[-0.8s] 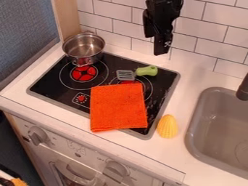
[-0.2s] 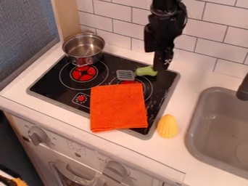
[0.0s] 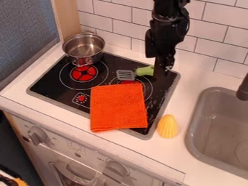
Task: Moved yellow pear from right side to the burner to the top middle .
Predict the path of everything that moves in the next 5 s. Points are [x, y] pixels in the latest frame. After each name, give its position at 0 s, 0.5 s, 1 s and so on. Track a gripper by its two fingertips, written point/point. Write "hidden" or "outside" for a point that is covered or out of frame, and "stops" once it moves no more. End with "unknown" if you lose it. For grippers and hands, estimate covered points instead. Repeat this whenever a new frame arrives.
yellow ridged toy pear: [167, 127] [167, 127] [168, 127] [169, 129] [170, 129] [153, 97] [138, 70] [125, 56] [124, 58] stops
black robot gripper: [159, 76]/[150, 57] [167, 111]/[157, 88] [174, 138]/[164, 112] [175, 142]/[167, 121] [175, 140]/[169, 121] [159, 110]/[152, 91] [143, 81]/[136, 64] [130, 66]/[123, 50] [129, 68]/[122, 52] [129, 69]/[123, 53] [129, 70]/[122, 53]

